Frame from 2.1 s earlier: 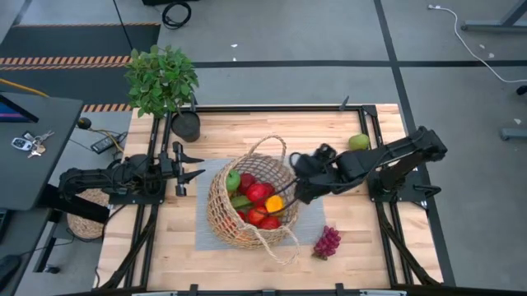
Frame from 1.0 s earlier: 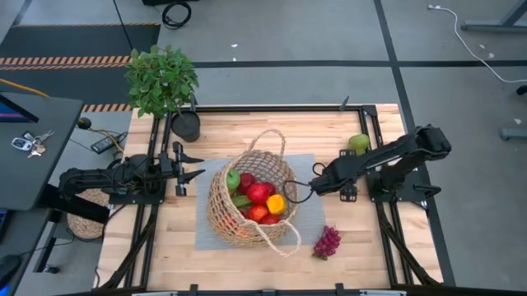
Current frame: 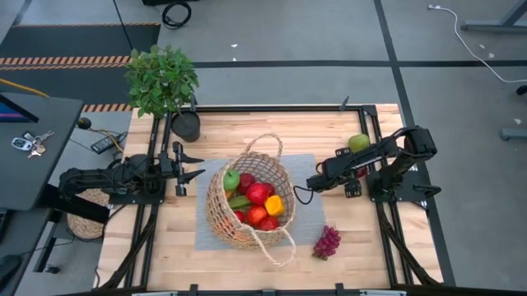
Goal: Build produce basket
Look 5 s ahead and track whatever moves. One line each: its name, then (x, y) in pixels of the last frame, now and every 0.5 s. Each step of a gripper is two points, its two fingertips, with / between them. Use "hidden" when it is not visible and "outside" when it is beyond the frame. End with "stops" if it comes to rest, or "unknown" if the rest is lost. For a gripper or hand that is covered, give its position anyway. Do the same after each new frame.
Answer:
woven basket: (250, 201) (251, 201) (248, 201) (235, 213) stops
dark red apple: (359, 169) (359, 169) (355, 172) hidden hidden hidden hidden (346, 173) hidden hidden hidden
robot's right gripper: (356, 180)/(352, 161) (355, 180)/(351, 163) (346, 180)/(343, 168) (336, 179)/(339, 168) (328, 173)/(336, 165) (340, 168)/(349, 162) (336, 170)/(354, 162) (338, 165)/(356, 160) (321, 171)/(337, 162) (315, 175)/(330, 166) (338, 176)/(351, 162)

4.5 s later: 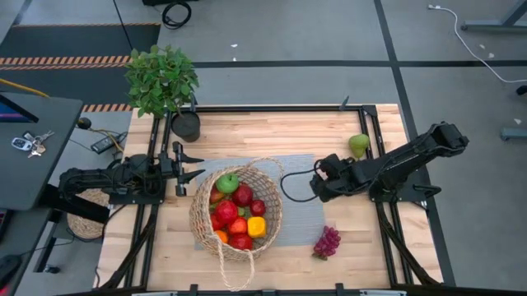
robot's right gripper: (315, 175)/(330, 166) (338, 176)/(351, 162) (352, 189)/(350, 170) (359, 186)/(352, 169) (354, 183)/(344, 168) (350, 186)/(342, 168) (348, 189)/(340, 170) (342, 190)/(334, 171) (336, 192)/(330, 175) (332, 191)/(326, 173) (313, 192)/(311, 170)

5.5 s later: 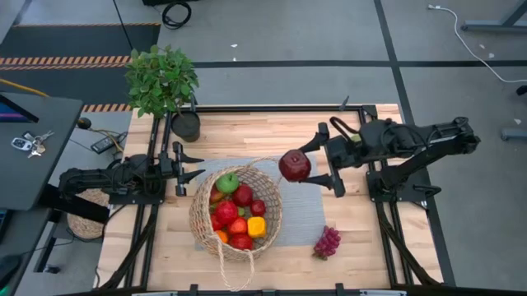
dark red apple: (295, 165) (273, 168) (266, 177) (258, 186) (242, 193) (242, 199) (253, 201) (265, 202) stops
robot's right gripper: (299, 182)/(293, 156) (277, 182)/(275, 155) (263, 185)/(256, 175) (261, 185)/(254, 180) (246, 202)/(243, 180) (232, 214)/(228, 195) (232, 210)/(234, 185) (272, 174)/(285, 151) (309, 152)/(323, 139) (335, 145)/(353, 142) (345, 143)/(363, 140)

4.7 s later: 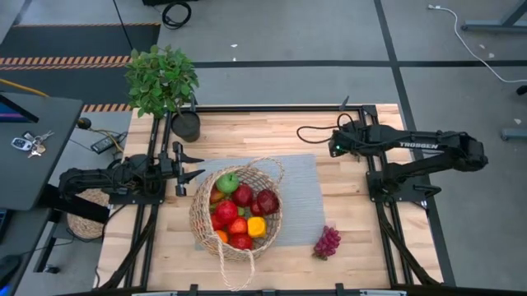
green pear: hidden (358, 146) (358, 146) (358, 145) (358, 146) (341, 149) (318, 151) (294, 152) (271, 168) (251, 189) (244, 195)
robot's right gripper: (340, 145)/(358, 142) (348, 143)/(367, 140) (350, 144)/(367, 136) (351, 143)/(368, 135) (350, 144)/(366, 136) (331, 147)/(347, 139) (302, 144)/(312, 134) (290, 155)/(295, 136) (278, 182)/(286, 156) (252, 199)/(258, 180) (251, 204)/(250, 194)

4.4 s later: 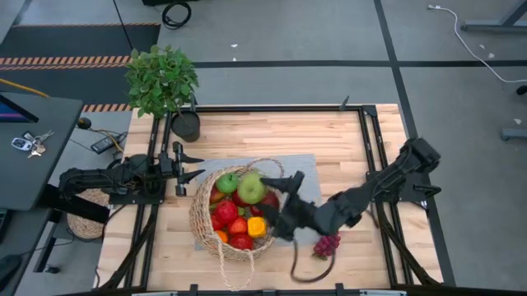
green pear: (252, 188) (245, 194) (239, 200) (232, 206) (246, 207) stops
purple grape bunch: (327, 243) (327, 243) (327, 243) (327, 243) (327, 243) (327, 243) (327, 243) (327, 243) (325, 242) (324, 242) (321, 228)
robot's right gripper: (254, 201)/(261, 178) (251, 203)/(251, 193) (245, 204)/(249, 190) (236, 216)/(235, 195) (243, 213)/(242, 188) (284, 239)/(281, 212) (316, 256)/(316, 233) (335, 254)/(326, 234) (337, 246)/(329, 228) (333, 242)/(328, 232) (330, 235)/(327, 227)

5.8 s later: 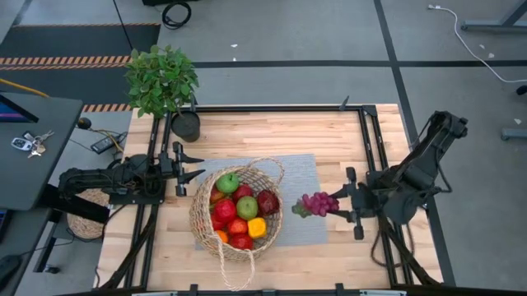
purple grape bunch: (316, 205) (306, 205) (295, 205) (284, 206) (263, 225) (252, 220) (254, 224) (257, 229) (259, 234) stops
robot's right gripper: (322, 211)/(321, 200) (320, 202)/(319, 191) (315, 193)/(315, 182) (291, 207)/(292, 197) (269, 224)/(269, 215) (258, 223)/(256, 212) (277, 226)/(274, 204) (324, 209)/(320, 191) (342, 205)/(336, 191) (341, 209)/(334, 195) (340, 208)/(334, 194)

